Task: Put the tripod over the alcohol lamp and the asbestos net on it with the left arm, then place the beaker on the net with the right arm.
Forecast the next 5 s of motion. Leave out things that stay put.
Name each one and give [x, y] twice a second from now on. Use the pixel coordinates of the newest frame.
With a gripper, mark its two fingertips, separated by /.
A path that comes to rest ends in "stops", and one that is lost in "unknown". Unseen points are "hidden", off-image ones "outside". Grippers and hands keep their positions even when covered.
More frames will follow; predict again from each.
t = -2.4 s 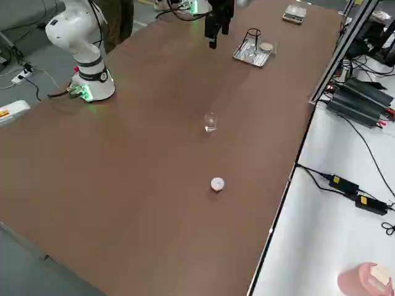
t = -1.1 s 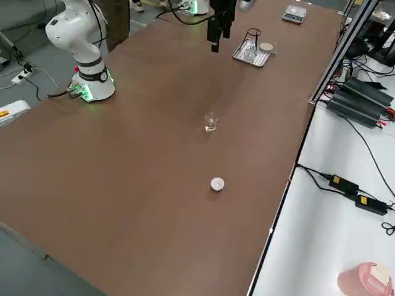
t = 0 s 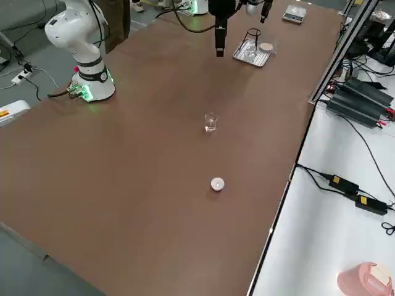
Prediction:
glass alcohol lamp: [250, 54] [250, 54] [250, 54] [250, 54] [250, 54] [250, 54] [250, 54] [250, 54] [248, 51] [247, 48] [243, 47]
left gripper: [220, 56]/[222, 40] [223, 55]/[225, 42] [226, 58]/[231, 47] [227, 72]/[232, 57] [225, 93]/[230, 71] [223, 113]/[228, 86] [219, 126]/[216, 104] [214, 139]/[204, 123] [214, 140]/[201, 126] [215, 138]/[200, 125] [216, 136]/[200, 124]
right gripper: [262, 23]/[264, 19] [256, 36]/[258, 32] [253, 44]/[255, 40] [251, 48]/[254, 44] [251, 49]/[254, 45] [250, 51]/[253, 47] [251, 51]/[253, 47] [252, 51]/[254, 48] [250, 48]/[252, 45] [248, 44]/[249, 41] [243, 43]/[245, 40]

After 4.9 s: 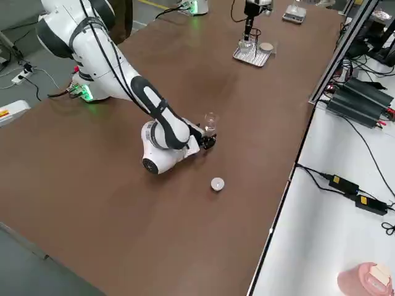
glass alcohol lamp: [245, 45] [233, 56] [221, 67] stops
left gripper: [215, 137]/[199, 125] [216, 134]/[200, 123] [217, 132]/[201, 121] [219, 131]/[202, 120] [220, 130]/[204, 119] [220, 129]/[204, 118] stops
right gripper: [246, 41]/[248, 38] [233, 52]/[235, 49] [221, 63]/[222, 60] [220, 64]/[222, 61] [222, 64]/[223, 59] [243, 46]/[244, 42] [265, 28]/[266, 25] [261, 28]/[262, 24] [257, 28]/[258, 25] [255, 31]/[257, 28] [253, 33]/[255, 31]

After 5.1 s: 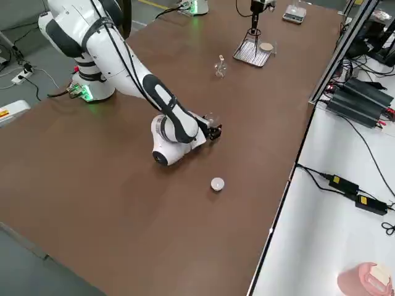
black metal tripod: [251, 40] [251, 40] [252, 40] [252, 40] [251, 41] [247, 42] [233, 45] [228, 50] [224, 55] [221, 59] [221, 60]
right gripper: [253, 34]/[255, 31] [254, 34]/[255, 31] [254, 33]/[256, 31] [254, 33]/[256, 32] [253, 34]/[255, 32] [249, 34]/[251, 32] [235, 37]/[237, 35] [231, 42]/[232, 40] [226, 47]/[228, 45] [224, 51]/[225, 49] [224, 52]/[225, 50]

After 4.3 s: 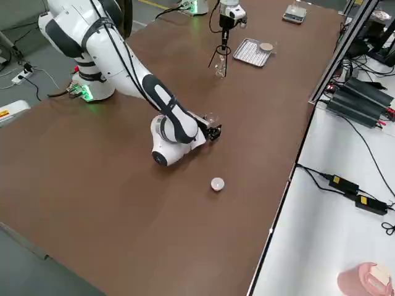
right gripper: [223, 50]/[225, 48] [224, 51]/[225, 50] [224, 53]/[225, 51] [224, 54]/[225, 52] [224, 55]/[225, 53] [224, 55]/[226, 53] [225, 55]/[227, 52] [226, 55]/[228, 52] [230, 48]/[232, 45] [243, 36]/[245, 33] [267, 22]/[269, 19]

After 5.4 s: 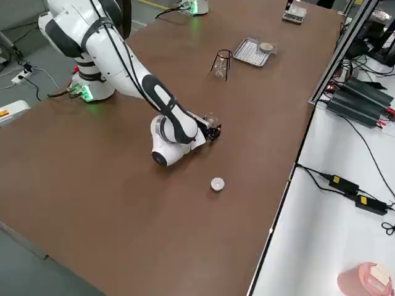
right gripper: [286, 10]/[288, 7] [284, 20]/[286, 19] [281, 30]/[285, 31] [280, 34]/[282, 35] [278, 37]/[280, 39] [276, 41]/[278, 43] [275, 41]/[278, 43] [275, 42]/[277, 43] [274, 42]/[276, 43] [275, 43]/[276, 44] [278, 36]/[280, 37]

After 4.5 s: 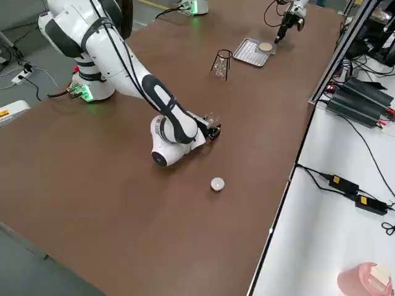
asbestos wire net: [265, 47] [269, 42] [272, 38] [272, 34] [259, 32] [246, 31] [232, 31] [221, 36] [221, 44] [220, 52] [222, 52]
right gripper: [275, 43]/[276, 44] [278, 36]/[280, 37] [282, 30]/[284, 31] [283, 25]/[285, 26] [271, 24]/[272, 26] [258, 24]/[260, 25] [246, 25]/[248, 27] [235, 30]/[237, 32] [234, 38]/[236, 40] [233, 45]/[235, 47] [234, 45]/[236, 47]

